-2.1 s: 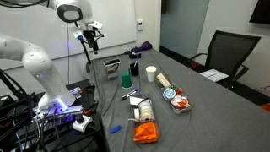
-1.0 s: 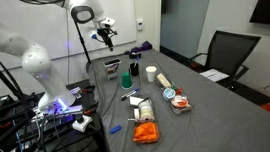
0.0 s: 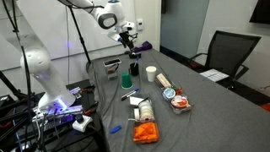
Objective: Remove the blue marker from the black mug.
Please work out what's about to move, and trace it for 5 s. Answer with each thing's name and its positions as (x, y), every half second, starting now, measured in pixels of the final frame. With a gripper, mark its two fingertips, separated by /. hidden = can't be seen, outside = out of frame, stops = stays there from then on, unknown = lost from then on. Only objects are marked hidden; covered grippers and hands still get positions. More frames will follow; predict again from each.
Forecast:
gripper: (132, 51)/(126, 48) (138, 54)/(131, 51) (138, 53)/(130, 51) (136, 56)/(130, 53) (139, 57)/(133, 55) (140, 58)/(134, 56) (140, 60)/(134, 58) (138, 60)/(136, 60) (138, 60)/(137, 60) (140, 58)/(138, 58) (140, 56)/(139, 55)

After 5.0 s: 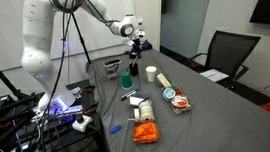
blue marker: (135, 62) (135, 58) (136, 57) (137, 57) (138, 58) (139, 59) (139, 65) (138, 71) (133, 77) (130, 82) (129, 86)
gripper: (140, 56)/(139, 55) (140, 54)/(139, 53) (141, 53)/(140, 52) (143, 54)/(142, 53) (143, 54)/(142, 54) (144, 54)/(143, 54) (148, 59)/(147, 58) (145, 67)/(144, 66) (141, 74)/(140, 73) (137, 79)/(137, 78) (135, 83)/(135, 83)

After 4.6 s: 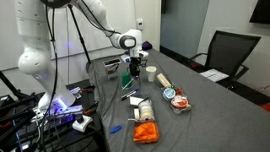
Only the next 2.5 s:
blue marker: (129, 83) (128, 86) (128, 90) stops
gripper: (137, 80)/(136, 79) (135, 84)/(134, 83) (135, 86)/(134, 86) (136, 87)/(134, 85) (137, 85)/(134, 82) (140, 82)/(136, 78)

